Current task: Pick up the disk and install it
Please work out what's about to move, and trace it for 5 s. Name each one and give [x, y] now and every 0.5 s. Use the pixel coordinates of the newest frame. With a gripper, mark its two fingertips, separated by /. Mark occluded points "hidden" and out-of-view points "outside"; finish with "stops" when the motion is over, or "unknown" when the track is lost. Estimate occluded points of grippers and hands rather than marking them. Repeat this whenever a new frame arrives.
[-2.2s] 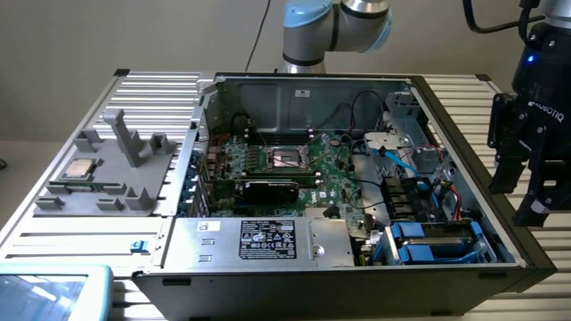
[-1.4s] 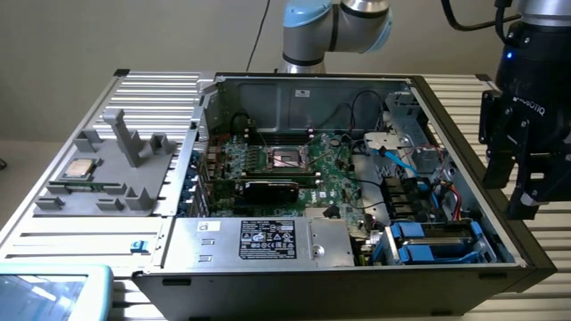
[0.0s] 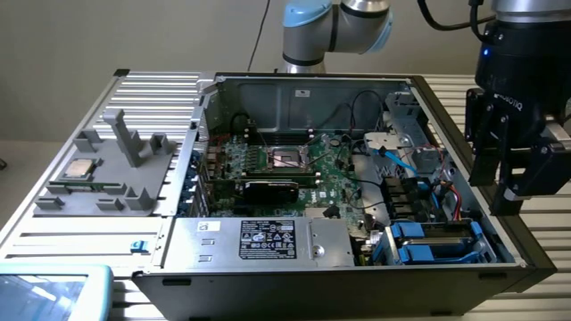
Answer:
gripper: [501, 213]/[480, 186] [494, 214]/[474, 187] [493, 215]/[472, 188] [497, 219]/[476, 192] [498, 219]/[476, 193] [498, 219]/[476, 192] [491, 212]/[470, 186] [480, 205]/[461, 181] [467, 197]/[450, 175] [453, 193]/[438, 171] [444, 192]/[430, 170]

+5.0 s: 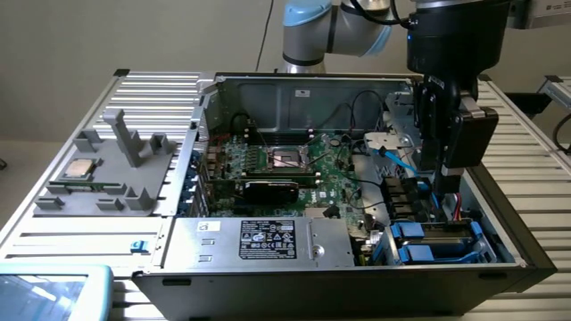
gripper: [444, 192]/[430, 170] [444, 191]/[430, 170] [440, 187]/[427, 167] [442, 191]/[429, 170] [439, 196]/[426, 175] [435, 200]/[423, 180] [430, 204]/[418, 184] stops

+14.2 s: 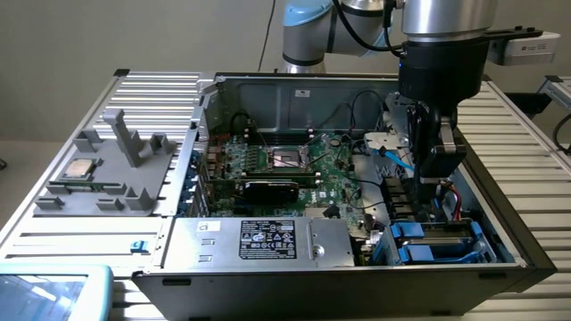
gripper: [423, 197]/[422, 194] [425, 198]/[423, 195] [427, 198]/[426, 195] [425, 197]/[423, 193] [420, 194]/[419, 191] [419, 194]/[418, 190] [430, 197]/[428, 193] [438, 205]/[436, 202] [440, 211]/[439, 207] stops

